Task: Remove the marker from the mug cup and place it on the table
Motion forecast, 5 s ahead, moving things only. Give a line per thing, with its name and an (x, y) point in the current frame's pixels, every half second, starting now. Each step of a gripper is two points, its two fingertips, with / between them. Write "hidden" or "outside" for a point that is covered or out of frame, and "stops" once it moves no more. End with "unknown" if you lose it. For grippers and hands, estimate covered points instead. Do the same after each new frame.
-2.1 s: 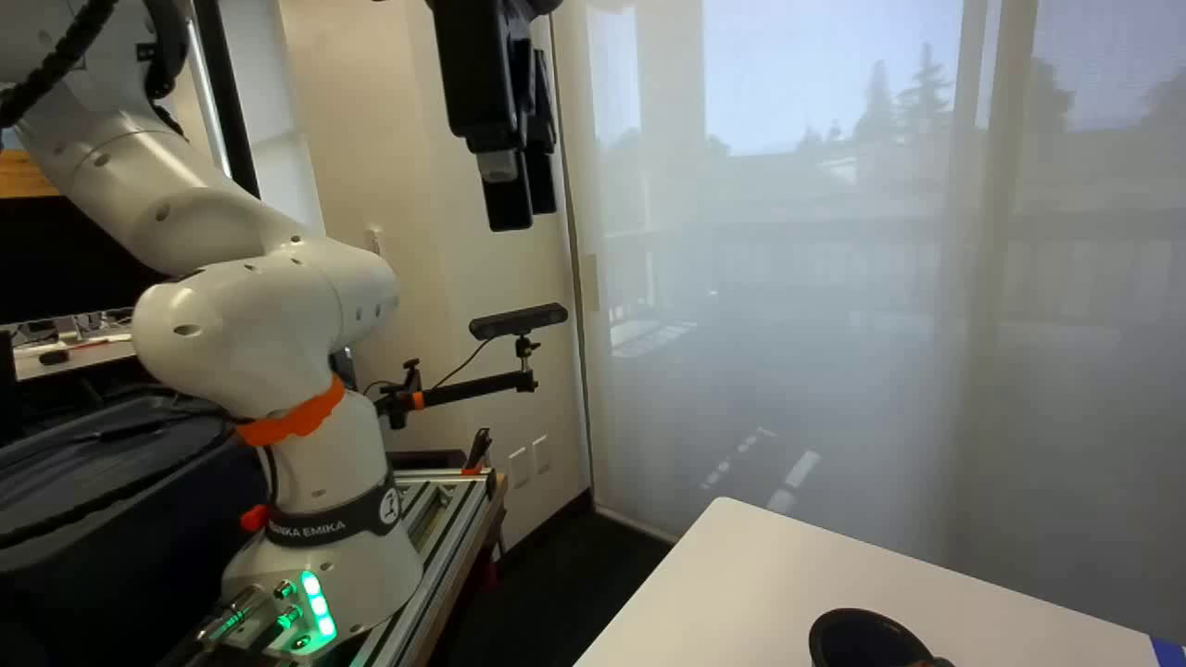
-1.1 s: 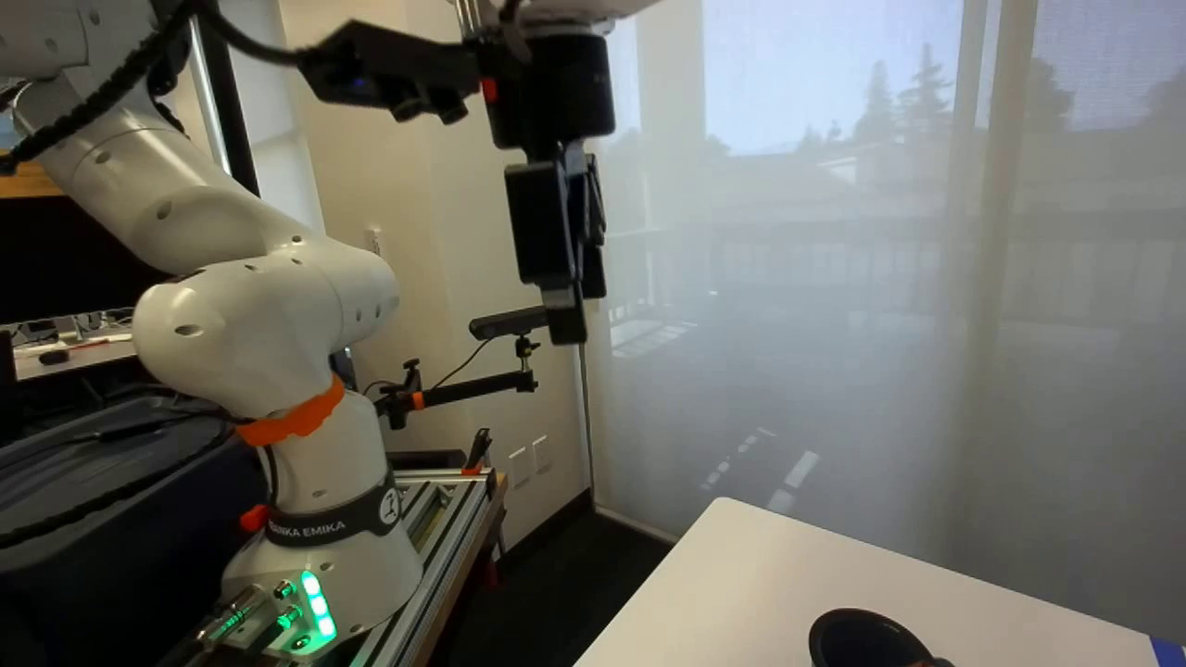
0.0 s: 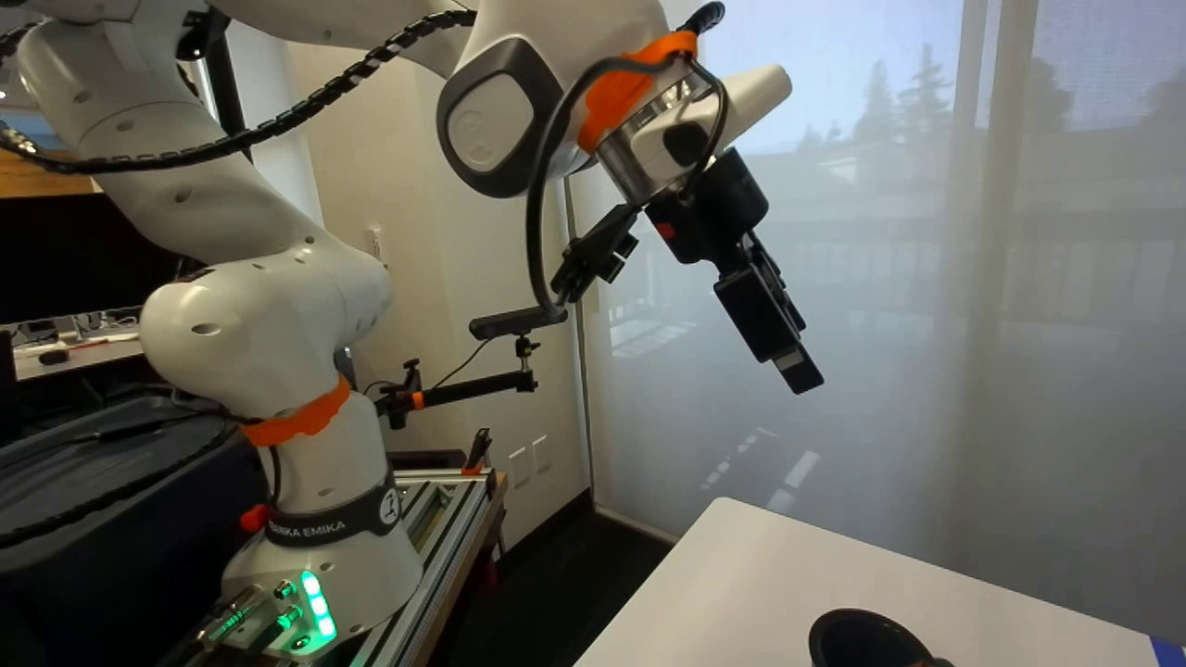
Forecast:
gripper: (811, 385)/(795, 335) (818, 401)/(807, 342) (837, 460)/(826, 391) (847, 550)/(837, 471) (834, 577)/(831, 498) (838, 598)/(837, 515) (835, 612)/(840, 528) (830, 606)/(842, 528) (858, 655)/(870, 574) outside/(900, 631) outside/(908, 643)

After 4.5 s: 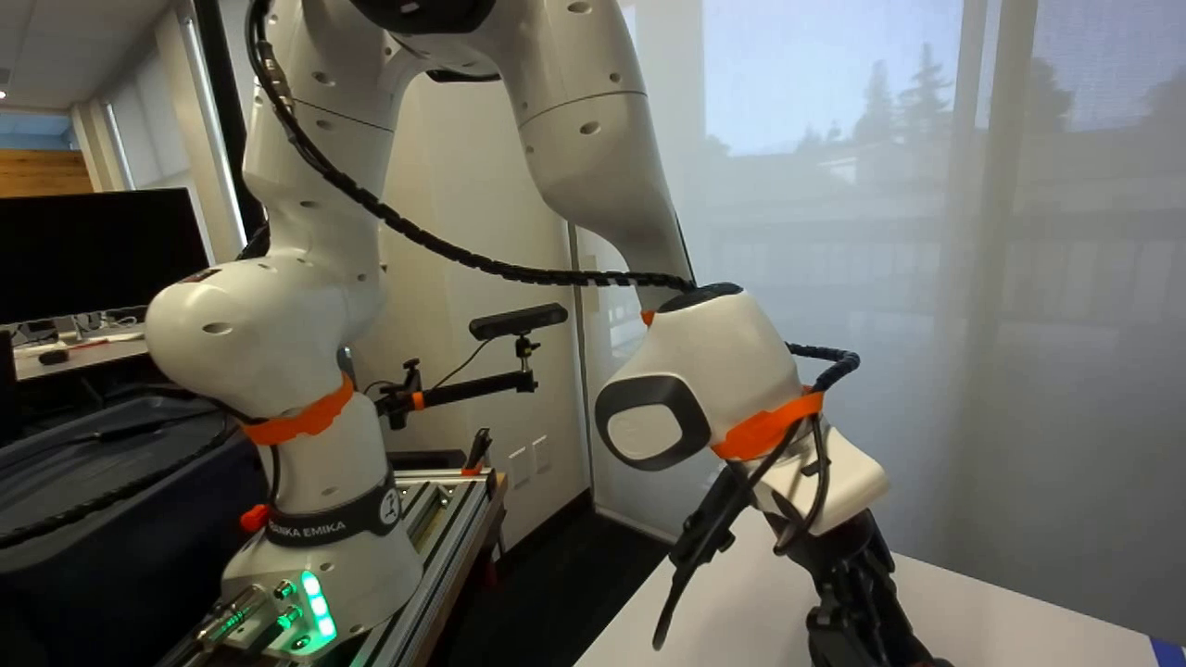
marker with red cap: hidden hidden hidden hidden hidden (941, 661) (979, 650) hidden hidden hidden hidden
gripper: outside/(899, 629) outside/(908, 643) outside/(911, 653) outside outside outside/(933, 665) (995, 638)/(994, 617) outside outside outside outside

